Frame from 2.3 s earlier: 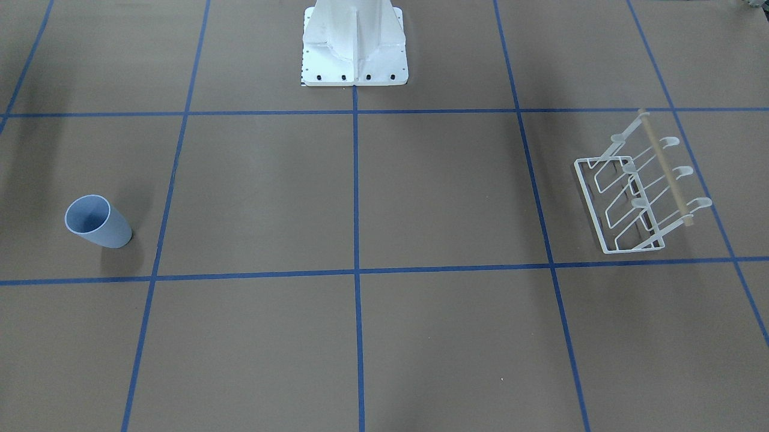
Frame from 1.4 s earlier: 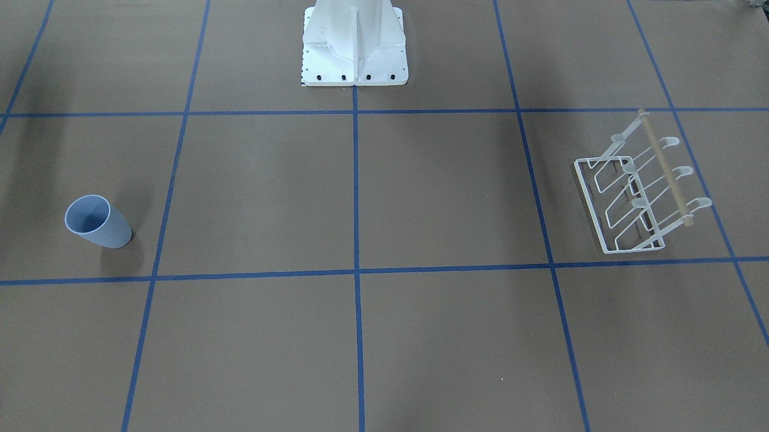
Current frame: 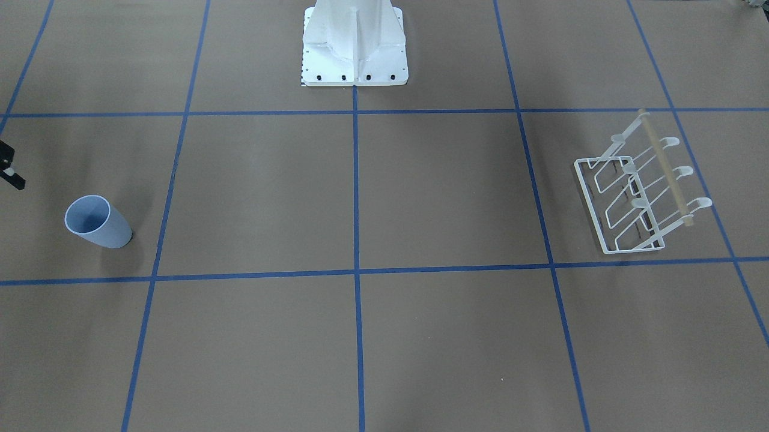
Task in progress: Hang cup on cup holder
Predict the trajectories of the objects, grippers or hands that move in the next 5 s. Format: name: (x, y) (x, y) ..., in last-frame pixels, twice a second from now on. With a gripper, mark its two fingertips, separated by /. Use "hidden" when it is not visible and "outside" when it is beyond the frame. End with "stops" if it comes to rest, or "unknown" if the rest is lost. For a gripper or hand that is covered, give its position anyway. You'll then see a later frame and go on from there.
light blue cup: (99, 222) (99, 222) (100, 221) (105, 217) (107, 217) (108, 218) (147, 197) (192, 162) (241, 113) (279, 72) (307, 38)
robot's left gripper: outside outside outside outside outside outside outside outside/(734, 106) (693, 117)/(662, 81) (614, 98)/(593, 53) (547, 67)/(540, 12)
robot's right gripper: (23, 190)/outside (74, 211)/(19, 230) (89, 218)/(43, 234) (89, 219)/(70, 226) (70, 221)/(67, 222) (70, 222)/(67, 223) (103, 210)/(101, 211) (154, 168)/(152, 170) (200, 123)/(199, 126) (255, 86)/(254, 89) (281, 58)/(281, 61)

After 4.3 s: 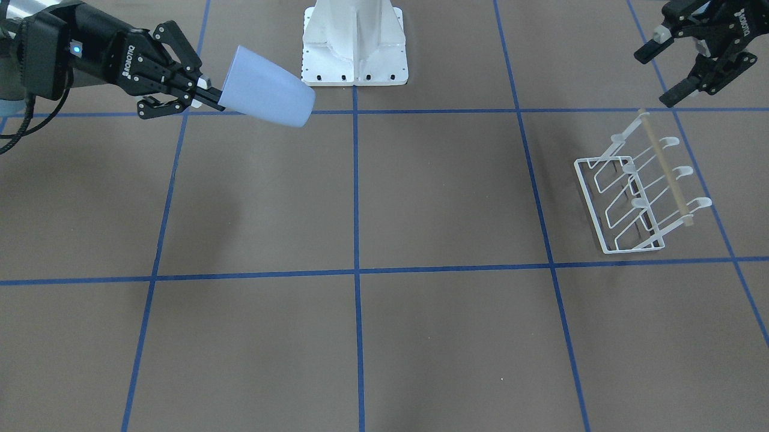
light blue cup: (266, 89) (293, 55) (321, 21) (339, 7) (355, 0) (370, 0) (385, 0) (397, 0) (408, 0) stops
robot's left gripper: (659, 107)/(633, 66) (571, 82)/(557, 31) (532, 55)/outside (501, 34)/outside (477, 19)/outside (459, 15)/outside (448, 12)/outside (443, 10)/outside (437, 10)/outside stops
robot's right gripper: (230, 103)/(229, 106) (270, 73)/(270, 76) (294, 41)/(293, 44) (311, 10)/(311, 13) outside (342, 10)/(342, 13) (356, 15)/(356, 18) (369, 16)/(369, 19) (376, 13)/(376, 16) (384, 11)/(384, 14) (385, 9)/(385, 12)

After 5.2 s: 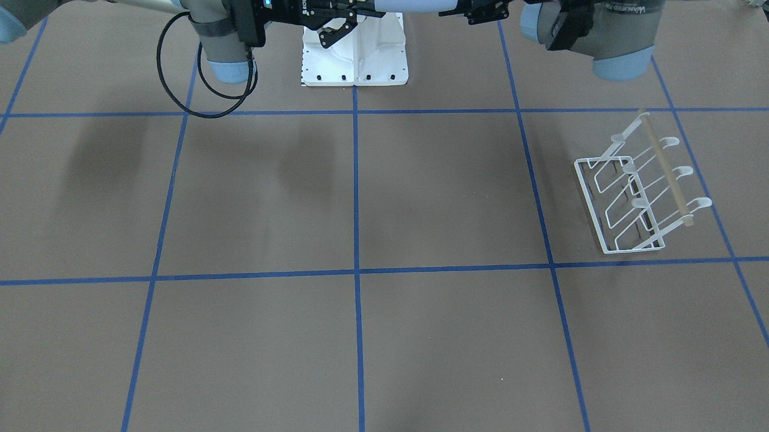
light blue cup: (415, 0) (415, 0) (415, 0) (425, 1) (445, 3) (490, 37) (548, 78) (608, 109) (637, 140) (666, 170) (668, 185)
robot's left gripper: (436, 11)/outside (431, 6)/outside (431, 4)/outside (433, 2)/outside (451, 13)/outside (490, 55)/(486, 20) (579, 84)/(565, 54) (638, 114)/(617, 90) (680, 139)/(654, 120) (702, 168)/(667, 158) (709, 182)/(667, 177)
robot's right gripper: (385, 9)/(385, 12) (384, 9)/(384, 12) outside/(370, 26) (333, 22)/(324, 85) (249, 144)/(218, 184) (86, 215)/(38, 236) outside outside outside outside outside

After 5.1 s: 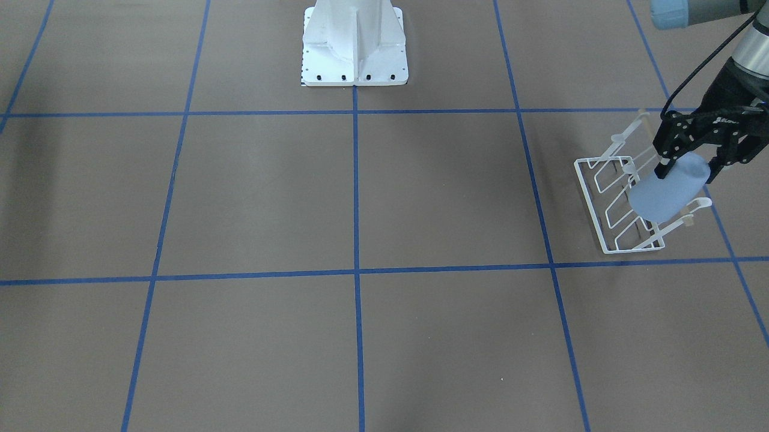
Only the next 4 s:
light blue cup: (668, 188) (655, 198) (642, 211) (632, 226) stops
robot's left gripper: (703, 184)/(661, 179) (679, 194)/(640, 189) (670, 209)/(633, 205) (661, 226)/(625, 222) (669, 226)/(619, 218) outside/(714, 202) outside outside outside

